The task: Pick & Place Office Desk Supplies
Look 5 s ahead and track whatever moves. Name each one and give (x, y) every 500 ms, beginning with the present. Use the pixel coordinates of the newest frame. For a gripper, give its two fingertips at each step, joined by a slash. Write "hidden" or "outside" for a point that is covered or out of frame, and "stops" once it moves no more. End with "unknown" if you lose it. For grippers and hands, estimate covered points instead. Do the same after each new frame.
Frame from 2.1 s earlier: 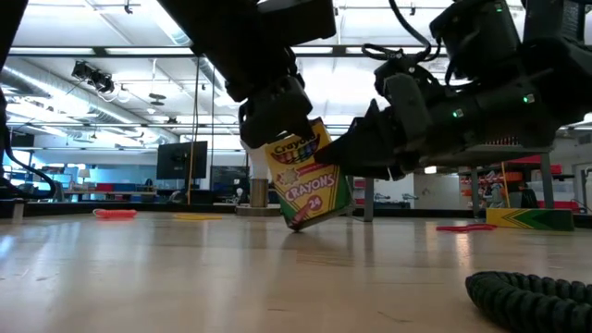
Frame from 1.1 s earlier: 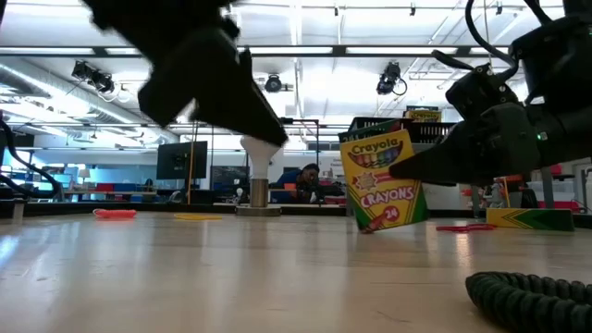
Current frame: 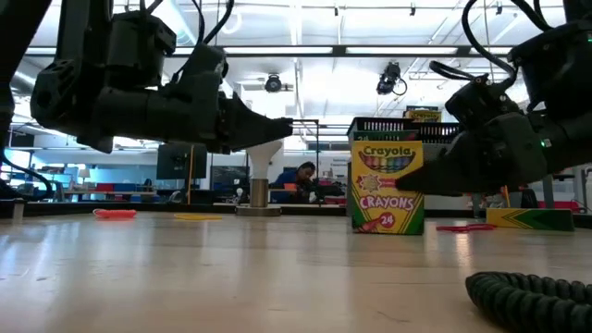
Crayola crayon box: (388, 185) (388, 185) (388, 185) (388, 185) (388, 185) (388, 185) (388, 185) (388, 185) (388, 183) (395, 151) (424, 61)
robot's right gripper: (397, 185)/(393, 187) (403, 192)/(398, 195) (402, 191)/(397, 194) (411, 190)/(405, 188) (419, 183)/(416, 180) (434, 130)/(428, 138) (405, 70)/(403, 82) (383, 123)/(375, 130) (382, 155)/(375, 157) (390, 131)/(386, 133) (427, 28)/(424, 30)

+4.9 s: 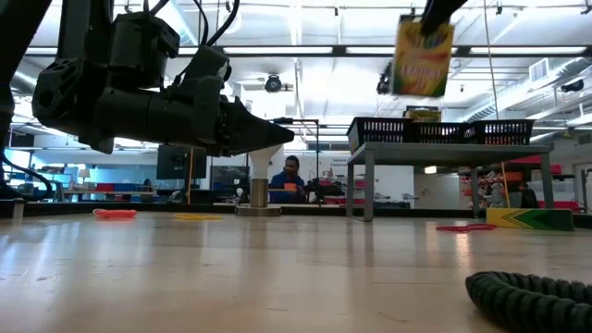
Crayola crayon box: (422, 57) (430, 76) (434, 96) (431, 118) (429, 126) stops
robot's left gripper: (291, 135)/(292, 135) (292, 135)/(292, 135) (292, 135)/(292, 135) (292, 135)/(292, 135) (292, 135)/(292, 135) (292, 135)/(292, 135) (292, 135)/(292, 135) (292, 135)/(292, 134) (257, 147)/(257, 147) outside outside
robot's right gripper: (420, 40)/(417, 42) (432, 48)/(430, 47) (431, 84)/(429, 83) (427, 108)/(425, 105) (428, 109)/(425, 103) (424, 93)/(422, 87) (407, 70)/(407, 70) (408, 104)/(408, 104) (426, 115)/(426, 115) (425, 125)/(425, 126) (422, 113)/(422, 114)

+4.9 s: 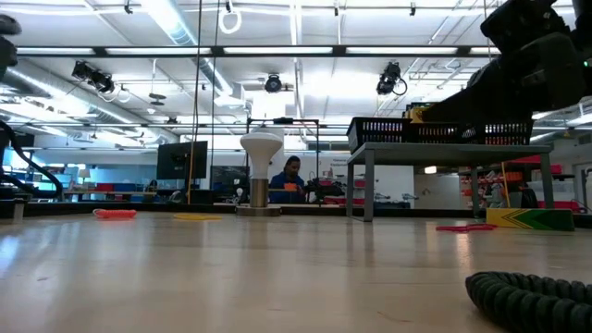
salmon pink rubber band: hidden hidden (15, 207) (295, 161) (352, 180) (361, 174) (395, 75) (427, 94) (458, 113) (485, 128) (489, 130)
robot's left gripper: outside outside outside (282, 119)/(282, 119) (340, 143)/(340, 143) (335, 139)/(332, 136) (281, 104)/(275, 99) (250, 106)/(247, 102) stops
robot's right gripper: (423, 117)/(423, 117) (423, 109)/(422, 109) (424, 113)/(424, 113) (424, 151)/(422, 152) (357, 156)/(354, 157) (362, 149)/(361, 149) (403, 65)/(403, 65) (445, 38)/(445, 38) (477, 88)/(477, 88) (484, 116)/(487, 114) (487, 112)/(499, 100)

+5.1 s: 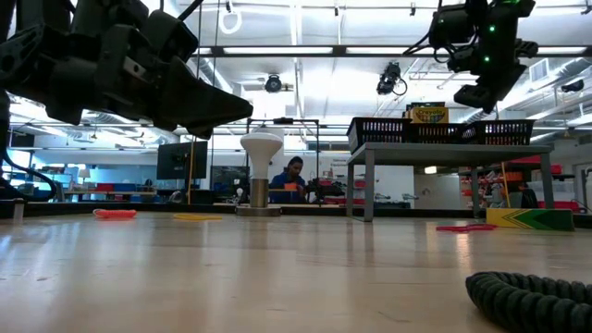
black coiled band: (540, 303) (540, 303) (540, 303) (540, 303) (540, 303) (540, 303) (540, 303) (543, 302) (546, 300) (465, 183) (393, 87)
robot's left gripper: (250, 109)/(247, 105) (251, 110)/(248, 107) (257, 106)/(254, 102) (267, 138)/(266, 136) (253, 178)/(253, 177) (256, 192)/(256, 191) (259, 209)/(259, 209) (262, 204)/(262, 204) (263, 203)/(263, 202) (264, 201)/(264, 200) (278, 181)/(280, 180)
robot's right gripper: (488, 112)/(501, 100) (494, 122)/(509, 110) (508, 110)/(519, 101) (483, 113)/(483, 113) (461, 108)/(461, 108) (480, 160)/(474, 162) outside/(551, 204) (521, 248)/(449, 242) (547, 291)/(491, 284) (430, 128)/(427, 128) (396, 63)/(396, 62)

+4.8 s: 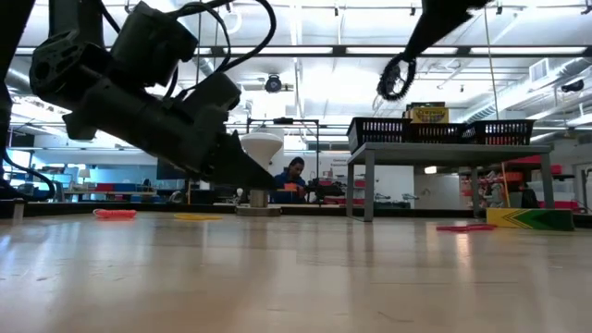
black coiled band: (397, 77) (388, 103) (383, 118) hidden hidden hidden hidden hidden hidden hidden hidden
red rubber band: (466, 228) (466, 228) (466, 228) (466, 228) (466, 228) (466, 228) (466, 228) (468, 225) (482, 181) (496, 137) (487, 110)
robot's left gripper: (276, 186)/(277, 186) (278, 181)/(280, 181) (278, 182)/(280, 182) (278, 182)/(280, 181) (275, 184)/(277, 184) (273, 186)/(275, 186) (273, 188)/(274, 188) (272, 189)/(273, 189) (271, 190)/(272, 191) (270, 192)/(272, 192) (268, 195)/(270, 196)
robot's right gripper: (405, 62)/(405, 62) (391, 87)/(391, 86) (383, 104)/(389, 101) (397, 80)/(397, 80) (416, 124)/(416, 124) (476, 197)/(467, 192) (474, 219)/(459, 214) (477, 235)/(466, 231) (470, 210)/(469, 209) (487, 122)/(487, 122) (475, 75)/(475, 75)

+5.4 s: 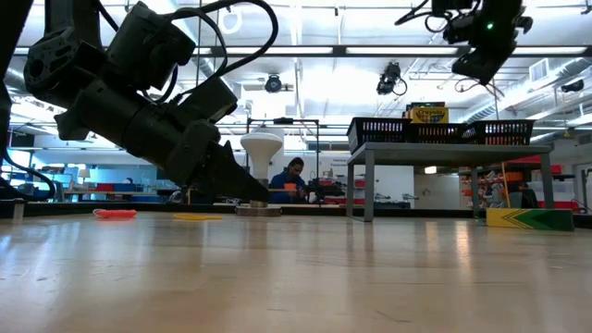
red rubber band: (480, 88) (475, 105) (478, 117) (479, 119) (472, 126) hidden hidden hidden hidden hidden hidden
robot's right gripper: (485, 83)/(485, 83) (482, 106)/(482, 106) (477, 114)/(488, 107) (486, 116)/(487, 116) (462, 116)/(472, 113) (454, 104)/(476, 99) (475, 100)/(477, 99) (493, 143)/(493, 142) (511, 181)/(512, 180) (533, 201)/(533, 201) (518, 208)/(518, 207)

